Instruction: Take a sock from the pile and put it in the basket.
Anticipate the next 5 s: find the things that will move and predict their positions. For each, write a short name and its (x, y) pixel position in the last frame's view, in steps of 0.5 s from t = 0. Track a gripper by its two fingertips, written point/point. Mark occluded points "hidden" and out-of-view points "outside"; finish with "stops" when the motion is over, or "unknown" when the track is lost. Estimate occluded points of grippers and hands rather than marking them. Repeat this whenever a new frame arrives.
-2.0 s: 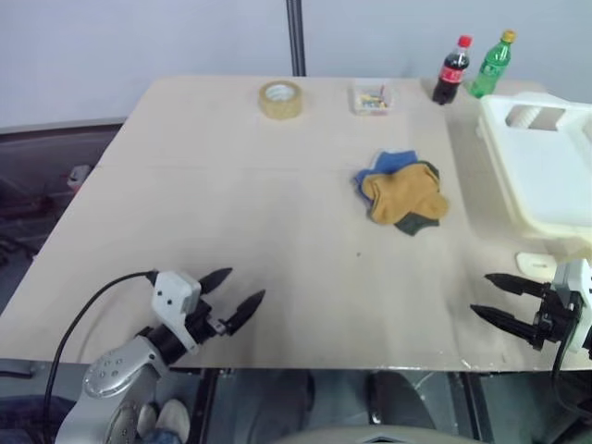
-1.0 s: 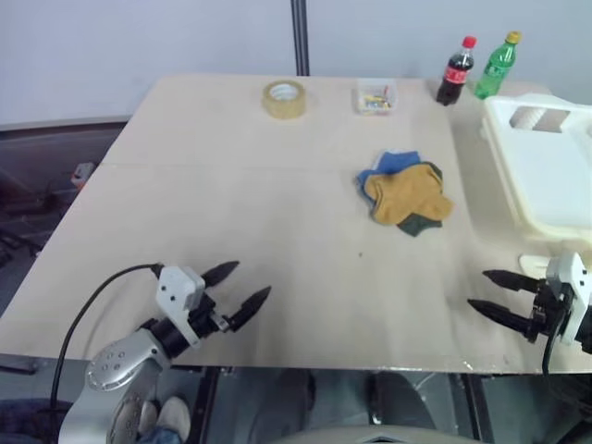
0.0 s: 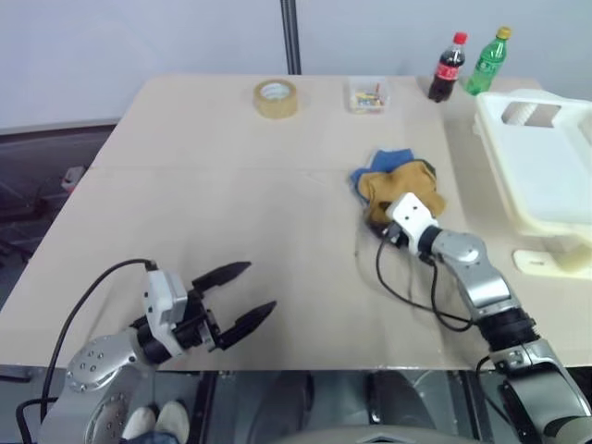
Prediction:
mustard yellow sock: (397, 191) (391, 191) (383, 193) (312, 214) (369, 232) (369, 232) (368, 234) (358, 247) (346, 262) stops
mustard yellow sock: (401, 193) (401, 193) (401, 193) (401, 193) (401, 193) (401, 193) (401, 193) (401, 193) (400, 193) (399, 193) (387, 194)
right gripper: (364, 221)/(379, 203) (358, 218)/(372, 210) (351, 222)/(356, 218) (305, 202)/(308, 196) (414, 249)/(418, 246) (414, 229)/(427, 209) (354, 237)/(361, 221) (345, 255)/(347, 251) (340, 249)/(347, 240) (355, 197)/(374, 173) (347, 199)/(366, 179)

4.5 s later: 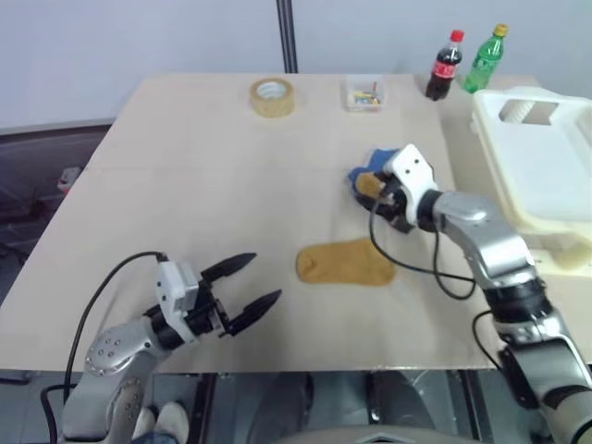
mustard yellow sock: (399, 193) (387, 194) (375, 195) (364, 199) (344, 211) (324, 223) (313, 230) stops
blue socks: (381, 177) (374, 178) (366, 179) stops
dark green socks: (412, 196) (403, 198) (395, 200) (390, 201) stops
left gripper: (257, 254)/(282, 290) (257, 256)/(282, 292) (257, 257)/(282, 293) (256, 258)/(282, 293) (256, 258)/(281, 293) (256, 258)/(281, 293) (254, 254)/(282, 285) (254, 232)/(284, 254) (260, 234)/(289, 254) stops
right gripper: (355, 197)/(374, 173) (347, 199)/(366, 179) (339, 202)/(359, 185) (328, 206)/(347, 192) (301, 220)/(317, 204) (274, 234)/(287, 216) (266, 242)/(285, 215) (337, 232)/(360, 216) (341, 233)/(354, 221) (340, 233)/(355, 219) (342, 229)/(349, 222)

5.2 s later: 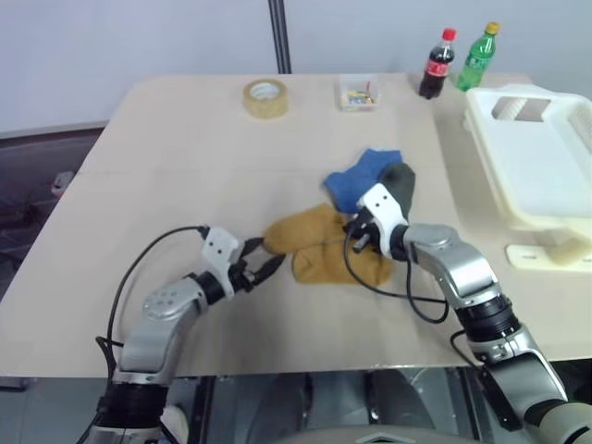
mustard yellow sock: (342, 263) (345, 263) (347, 264) (349, 264) (348, 262) (348, 260) (352, 260) stops
mustard yellow sock: (315, 228) (327, 239) (339, 249) (347, 256) (348, 257) (348, 256) (352, 258) (354, 259) stops
left gripper: (265, 239)/(286, 254) (275, 246)/(288, 258) (285, 254)/(291, 262) (295, 258)/(296, 264) (297, 250)/(298, 255) (299, 241)/(300, 255) (294, 234)/(307, 263) (305, 242)/(310, 260) (321, 246)/(312, 255) (327, 244)/(318, 254) (331, 244)/(324, 253)
right gripper: (342, 228)/(348, 223) (361, 239)/(366, 234) (379, 250)/(383, 246) (392, 260)/(395, 257) (387, 275)/(403, 256) (362, 260)/(385, 229) (347, 252)/(364, 215) (344, 256)/(359, 217) stops

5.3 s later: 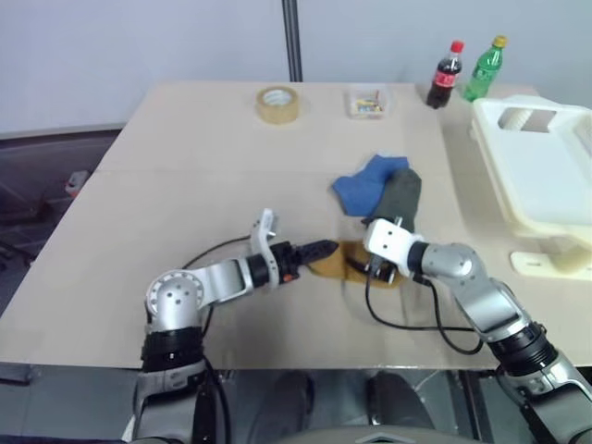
mustard yellow sock: (357, 263) (362, 263) (368, 264) (374, 264) (378, 265) (378, 265) (377, 267) (378, 266) (414, 254) (464, 231) (521, 207)
mustard yellow sock: (357, 261) (362, 261) (367, 261) (373, 261) (378, 261) (378, 262) (377, 265) (378, 264) (414, 252) (464, 230) (521, 206)
left gripper: (339, 244)/(333, 251) (353, 231)/(346, 240) (362, 224)/(355, 237) (369, 224)/(362, 243) (376, 224)/(373, 248) (378, 227)/(374, 250) (377, 231)/(374, 250) (374, 238)/(371, 252) (361, 232)/(375, 270) (374, 218)/(394, 262) (391, 201)/(414, 245)
right gripper: (346, 258)/(361, 221) (349, 259)/(359, 220) (359, 259)/(369, 219) (375, 254)/(394, 217) (382, 245)/(410, 213) (371, 257)/(384, 231) (376, 273)/(390, 266) (377, 270)/(384, 267) (414, 259)/(419, 257) (462, 236)/(467, 234) (517, 212)/(522, 209)

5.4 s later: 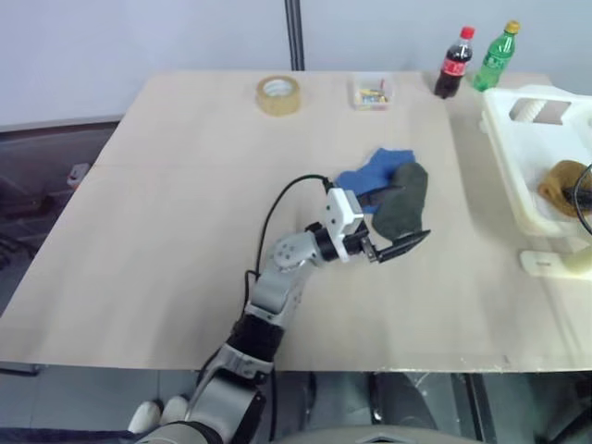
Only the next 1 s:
left gripper: (405, 188)/(431, 230) (368, 194)/(394, 232) (336, 213)/(363, 243)
right gripper: (561, 193)/(565, 189) (512, 204)/(533, 185) (449, 227)/(475, 199)

